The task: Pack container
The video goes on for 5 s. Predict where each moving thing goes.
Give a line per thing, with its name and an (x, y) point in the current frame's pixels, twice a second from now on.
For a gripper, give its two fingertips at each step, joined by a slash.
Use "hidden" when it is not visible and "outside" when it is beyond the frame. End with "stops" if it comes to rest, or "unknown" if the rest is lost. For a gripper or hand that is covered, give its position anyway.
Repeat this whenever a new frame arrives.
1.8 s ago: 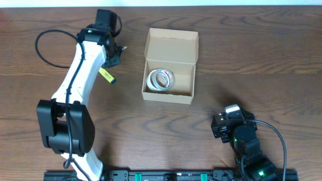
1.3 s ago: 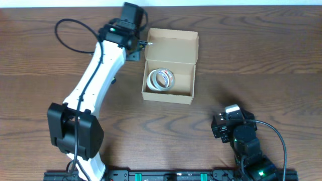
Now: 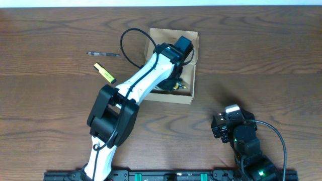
yellow highlighter: (105, 73) (105, 73) (105, 73) (105, 73) (105, 73) (105, 73) (106, 72) (108, 69) (134, 63) (167, 58) (175, 74)
robot's left gripper: (167, 88)/(172, 79) (168, 87)/(176, 74) (125, 59)/(134, 35) (82, 71)/(92, 52) (93, 79)/(105, 64) (100, 80)/(110, 68) (105, 76)/(109, 71) (108, 71)/(111, 68) (122, 42)/(126, 38) (165, 56)/(170, 53) (174, 74)/(177, 70)

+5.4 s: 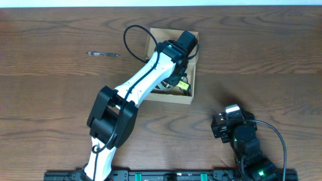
black pen: (103, 54) (103, 54) (103, 54) (103, 54) (103, 54) (103, 54) (103, 57) (105, 42) (140, 55) (170, 69) (171, 76)
robot's left gripper: (174, 79)/(178, 72) (164, 72)/(170, 60) (91, 60)/(94, 40) (92, 61)/(97, 43) (97, 64)/(101, 50) (102, 60)/(103, 54) (104, 58)/(104, 57) (105, 41)/(105, 41) (150, 43)/(150, 42) (175, 69)/(176, 68) (177, 82)/(178, 80)

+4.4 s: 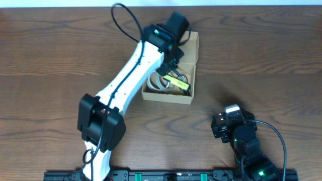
black pen: (170, 68) (170, 75) (171, 82) (171, 85) stops
robot's left gripper: (171, 66)/(171, 65) (177, 80)/(178, 79) (176, 85)/(180, 80) (160, 72)/(175, 50) (78, 65)/(103, 45) (66, 77)/(94, 58) (66, 80)/(95, 63) (65, 65)/(89, 47) (84, 44)/(84, 44) (110, 41)/(111, 41) (128, 45)/(128, 45)
robot's right gripper: (215, 117)/(240, 109) (215, 117)/(240, 109) (215, 117)/(240, 109) (215, 117)/(240, 109) (215, 117)/(240, 109) (215, 117)/(240, 109) (213, 111)/(239, 103) (214, 57)/(244, 51) (219, 47)/(219, 47) (231, 52)/(231, 52) (212, 59)/(212, 59)

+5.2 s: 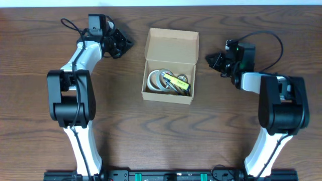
cardboard box with hinged lid: (170, 66) (170, 65) (170, 64) (170, 64) (170, 71) (169, 80) (168, 82) stops
robot's left gripper: (133, 44)/(133, 43) (146, 49)/(146, 49) (152, 46)/(152, 46) (153, 49)/(153, 48) (152, 45)/(152, 45) (143, 58)/(143, 58) (114, 73)/(114, 72) (99, 79)/(99, 79) (99, 80)/(99, 80) (82, 68)/(110, 59) (80, 63)/(110, 59)
robot's right gripper: (207, 57)/(207, 57) (195, 57)/(195, 57) (192, 46)/(192, 46) (189, 46)/(189, 46) (190, 39)/(190, 39) (183, 49)/(183, 49) (164, 78)/(164, 78) (169, 86)/(169, 86) (165, 84)/(165, 84) (168, 74)/(189, 65) (197, 81)/(225, 70)

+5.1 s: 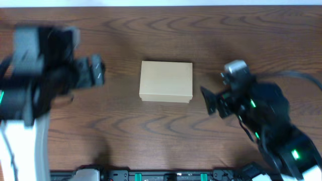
robot's left gripper: (72, 70)/(103, 66) (78, 121)/(109, 123) (90, 114)/(115, 115) (89, 118)/(115, 121) (87, 121)/(113, 124) (87, 124)/(112, 127) stops
robot's right gripper: (202, 88)/(231, 76) (218, 126)/(246, 111) (217, 137)/(243, 123) (218, 140)/(243, 127) (218, 140)/(243, 127) (218, 140)/(243, 127) (218, 140)/(243, 127) (220, 137)/(246, 125) (221, 123)/(247, 116) (223, 124)/(249, 119) (222, 123)/(248, 120)

